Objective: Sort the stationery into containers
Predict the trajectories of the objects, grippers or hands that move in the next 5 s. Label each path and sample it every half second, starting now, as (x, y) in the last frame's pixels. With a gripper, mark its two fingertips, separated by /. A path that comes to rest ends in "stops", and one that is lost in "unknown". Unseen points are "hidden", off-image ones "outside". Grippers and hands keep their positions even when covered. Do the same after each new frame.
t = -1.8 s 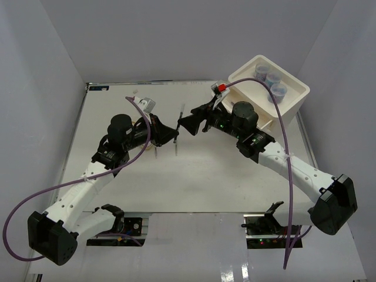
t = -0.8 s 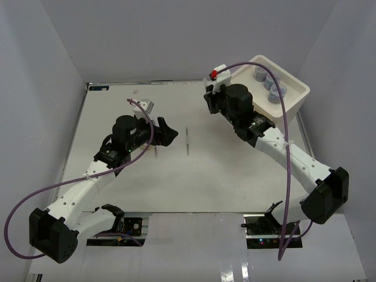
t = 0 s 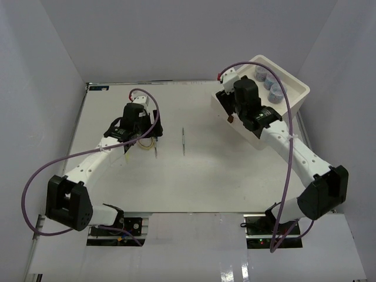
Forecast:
blue pen: (156, 129) (156, 129) (157, 129) (162, 128) (175, 115) (179, 123) (179, 122) hidden (234, 108) (238, 112) (238, 112)
robot's left gripper: (143, 130)/(162, 129) (150, 119)/(162, 118) (153, 124)/(159, 123) (161, 123)/(163, 122) (173, 105)/(175, 104) (178, 114)/(179, 113) (177, 113)/(179, 112) (164, 114)/(178, 113) (154, 120)/(171, 123) (176, 119)/(192, 124) (205, 114)/(221, 121)
robot's right gripper: (230, 101)/(245, 91) (228, 121)/(246, 111) (226, 129)/(244, 119) (223, 131)/(240, 120) (196, 132)/(210, 122) (172, 126)/(184, 118) (174, 123)/(177, 122) (197, 116)/(198, 115) (242, 98)/(243, 97) (233, 106)/(247, 94) (247, 92)/(257, 88)

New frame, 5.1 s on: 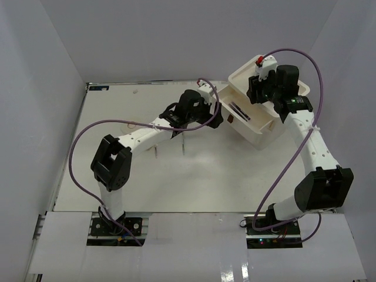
black pen: (241, 110) (244, 108) (251, 106) hidden hidden hidden hidden hidden hidden hidden hidden
blue pen: (238, 112) (242, 110) (248, 106) hidden hidden hidden hidden hidden hidden hidden hidden
cream top drawer: (241, 112) (246, 110) (251, 108) stops
cream middle drawer: hidden hidden (246, 120) (246, 120) (246, 120) (246, 120) (246, 120) (246, 120) (244, 122) (239, 124) (237, 125)
robot's left gripper: (207, 113)/(222, 120) (213, 111)/(228, 118) (225, 107)/(240, 115) (229, 103)/(244, 111) (222, 118)/(235, 127) (232, 111)/(244, 120) (233, 114)/(244, 123) (240, 117)/(243, 120) (237, 123)/(238, 123) (226, 131)/(227, 132) (220, 135)/(221, 136)
robot's right gripper: (247, 93)/(257, 89) (243, 96)/(250, 93) stops

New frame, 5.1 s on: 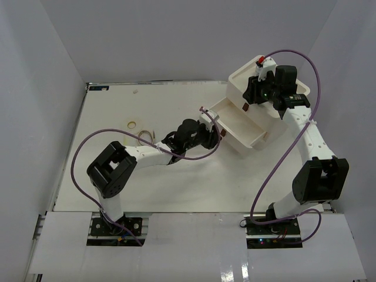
green highlighter pen: hidden (183, 142) (183, 142) (183, 142) (183, 142) (190, 138) (197, 134) hidden hidden (235, 124) (229, 125)
robot's left gripper: (216, 134)/(222, 138) (201, 125)/(217, 133) (141, 119)/(160, 117) (122, 141)/(141, 137) (121, 140)/(141, 137) (122, 140)/(141, 137) (122, 140)/(141, 137) (122, 140)/(142, 137) (121, 140)/(140, 136) (117, 138)/(137, 134) (117, 138)/(136, 134)
robot's right gripper: (244, 95)/(252, 93) (242, 97)/(259, 92) (197, 111)/(215, 102) (177, 140)/(190, 135) (179, 135)/(185, 134) (185, 136)/(185, 136) (210, 104)/(211, 104) (222, 116)/(230, 109) (181, 121)/(192, 114) (158, 147)/(168, 141) (155, 148)/(164, 143)

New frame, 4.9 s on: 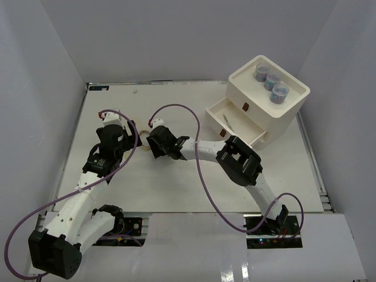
yellow highlighter pen: (126, 150) (126, 150) (126, 150) (126, 150) (126, 150) (126, 150) (127, 151) (144, 132) (163, 123) (167, 125) (185, 124)
robot's left gripper: (117, 138)/(136, 134) (117, 138)/(136, 134) (117, 139)/(137, 135) (117, 148)/(135, 142) (115, 146)/(131, 139) (120, 148)/(130, 144) (125, 148)/(127, 148) (143, 127)/(144, 127) (165, 124)/(166, 124) (167, 125)/(168, 125) (159, 124)/(171, 124)
robot's right gripper: (155, 150)/(165, 145) (164, 141)/(165, 141) (200, 117)/(201, 116) (231, 124)/(238, 118) (228, 123)/(245, 112) (226, 128)/(245, 116) (224, 129)/(243, 117) (188, 143)/(200, 129) (164, 143)/(175, 133) (163, 135)/(165, 134) (185, 131)/(186, 130)

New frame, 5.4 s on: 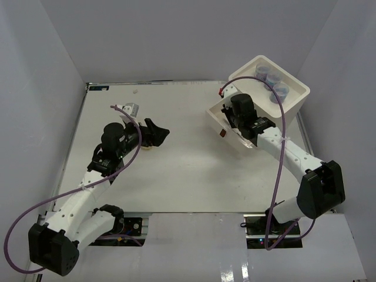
cream middle drawer: (236, 125) (236, 125) (237, 125) (239, 124) (244, 122) stops
robot's left gripper: (154, 129)/(169, 131) (175, 130)/(189, 132) (199, 126)/(214, 131) (208, 125)/(222, 131) (221, 124)/(235, 130) (232, 107)/(245, 117) (224, 122)/(236, 133) (228, 123)/(238, 134) (230, 125)/(239, 134) (236, 127)/(239, 130) (226, 135)/(226, 135)
robot's right gripper: (232, 116)/(233, 115) (229, 121)/(242, 112) (246, 94)/(261, 89) (242, 97)/(252, 94) (247, 96)/(251, 94) (245, 96)/(247, 95) stops

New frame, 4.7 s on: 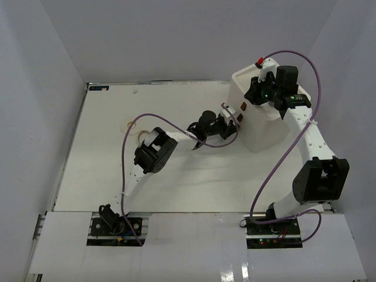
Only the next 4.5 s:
beige tape ring: (146, 140) (146, 140) (146, 140) (146, 140) (146, 140) (171, 134) (217, 117) (219, 125) stops
cream bottom drawer: (241, 130) (231, 133) (228, 135) stops
robot's left gripper: (237, 129)/(237, 129) (219, 139)/(220, 139) (198, 136)/(210, 145) (138, 129)/(155, 125) (132, 144)/(140, 141) (159, 137)/(161, 137) (211, 119)/(215, 118) (197, 123)/(211, 119) (121, 124)/(134, 116) (120, 131)/(133, 124)
robot's right gripper: (245, 96)/(247, 95) (245, 96)/(248, 95) (240, 97)/(249, 93) (237, 100)/(253, 92) (236, 120)/(253, 111) (238, 125)/(255, 116) (241, 126)/(259, 117) stops

